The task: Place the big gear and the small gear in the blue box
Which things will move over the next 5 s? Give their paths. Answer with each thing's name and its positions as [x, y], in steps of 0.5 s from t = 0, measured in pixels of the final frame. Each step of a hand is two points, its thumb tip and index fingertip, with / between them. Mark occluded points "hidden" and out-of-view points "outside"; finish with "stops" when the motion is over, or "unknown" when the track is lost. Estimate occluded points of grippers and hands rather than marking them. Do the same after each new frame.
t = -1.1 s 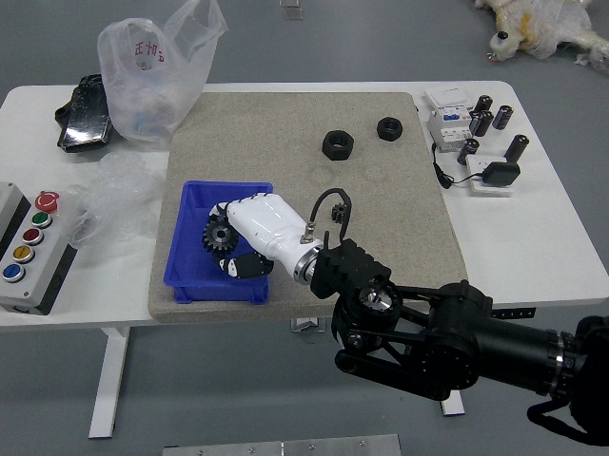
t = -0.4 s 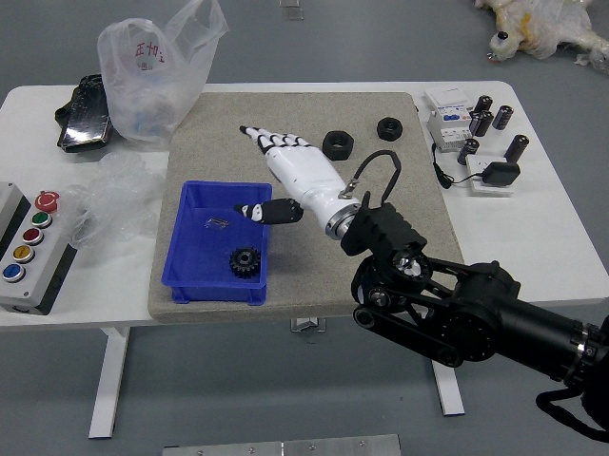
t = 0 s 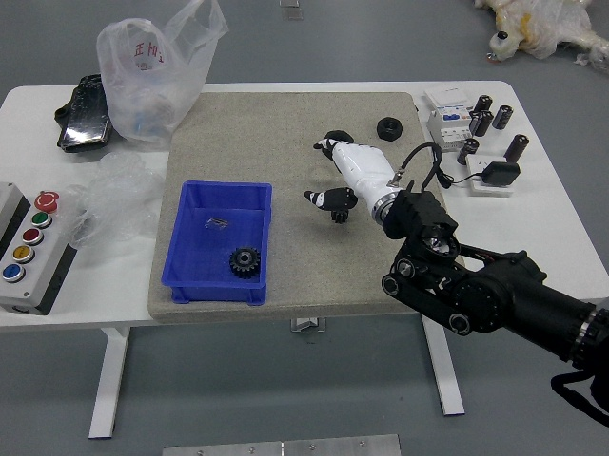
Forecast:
small black gear: [340, 214] [340, 214] [342, 212] [286, 201] [217, 240] [218, 257] [219, 245] stops
white and black robot hand: [305, 194]/[314, 146] [330, 218]/[336, 178] [339, 220]/[340, 201] [285, 210]/[283, 189] [219, 239]/[209, 212] [242, 221]/[236, 176] [291, 160]/[310, 88] [438, 125]/[461, 86] [557, 98]/[575, 76] [587, 110]/[599, 95] [578, 123]/[585, 110]

